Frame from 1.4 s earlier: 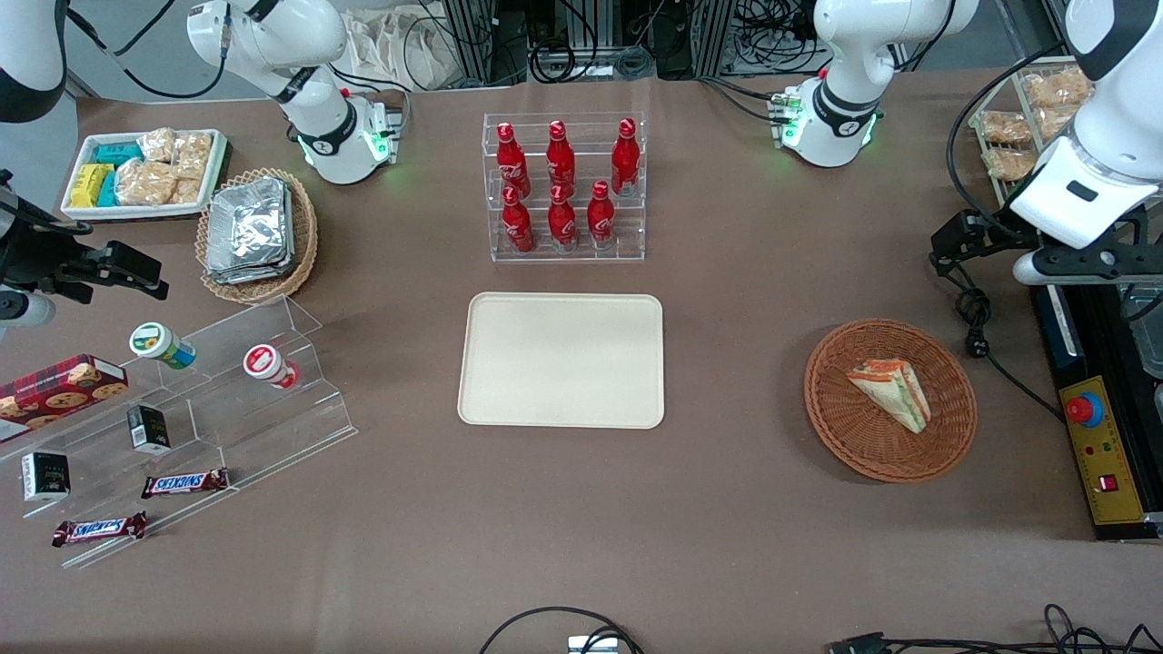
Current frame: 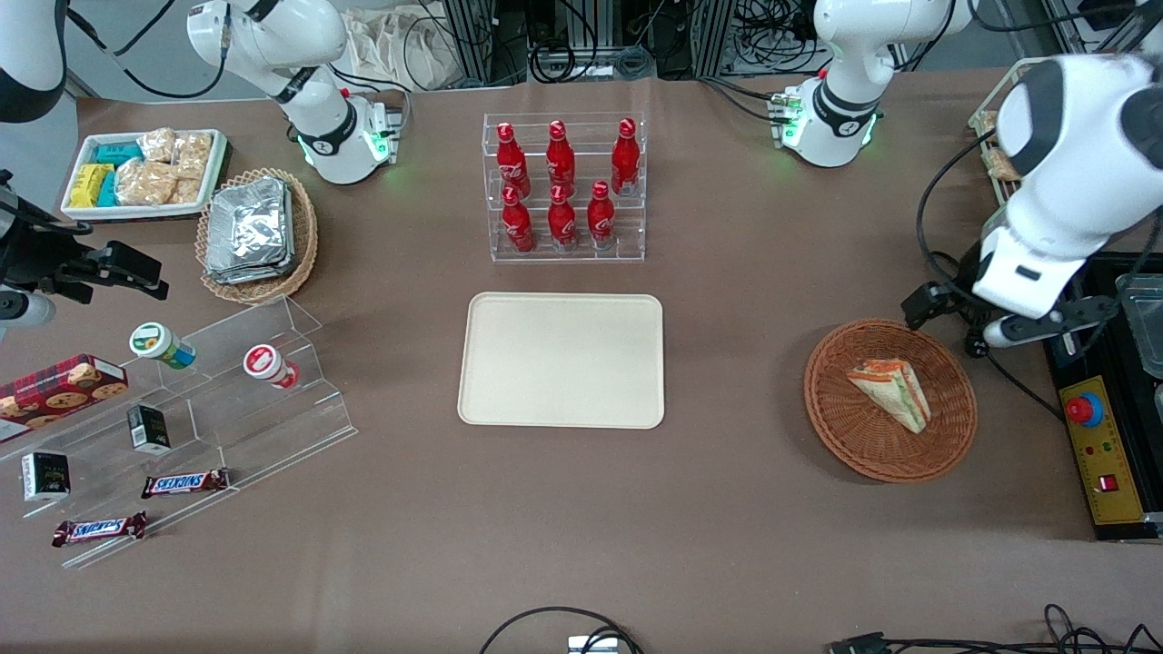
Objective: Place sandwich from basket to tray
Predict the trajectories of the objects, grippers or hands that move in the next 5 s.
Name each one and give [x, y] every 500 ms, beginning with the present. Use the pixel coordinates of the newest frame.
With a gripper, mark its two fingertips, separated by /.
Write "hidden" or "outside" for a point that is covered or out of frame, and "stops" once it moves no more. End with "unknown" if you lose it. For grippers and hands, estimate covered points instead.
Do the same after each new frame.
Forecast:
wrapped triangular sandwich: [892, 392] [892, 392] [892, 392] [892, 392] [892, 392] [893, 392] [908, 390] [927, 382] [885, 347] [766, 309] [707, 336]
gripper: [914, 323]/[974, 308] [898, 364]/[944, 340] [892, 376]/[933, 350] [888, 385]/[928, 357] [876, 389]/[915, 363] [880, 387]/[903, 373] [903, 374]/[912, 369] [924, 357]/[935, 357] [892, 315]/[904, 316] [763, 270]/[775, 272] [671, 297]/[682, 299]

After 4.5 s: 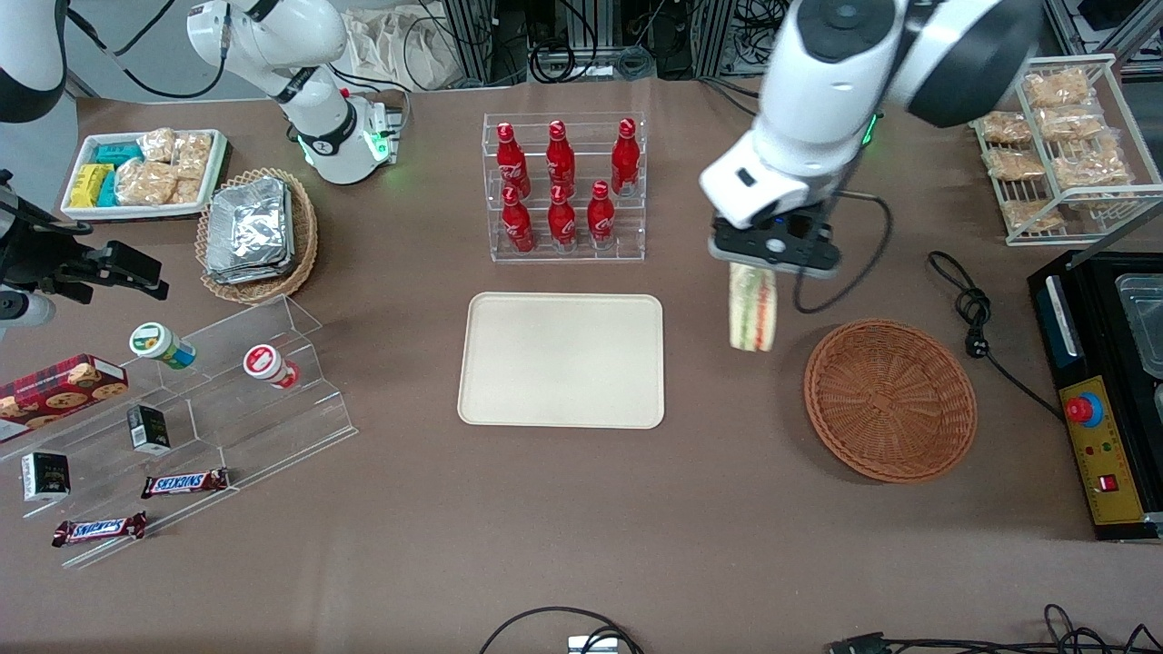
wrapped triangular sandwich: [752, 305] [702, 339] [652, 373] [638, 375] [634, 369] stops
gripper: [751, 266]/[763, 268] [669, 304]/[679, 306] [639, 345]/[647, 346] [632, 340]/[641, 342] [631, 341]/[638, 343] [625, 342]/[638, 345] [610, 338]/[651, 347] [605, 340]/[653, 349] [615, 345]/[668, 355] [796, 357]/[861, 362] [934, 271]/[1011, 269]

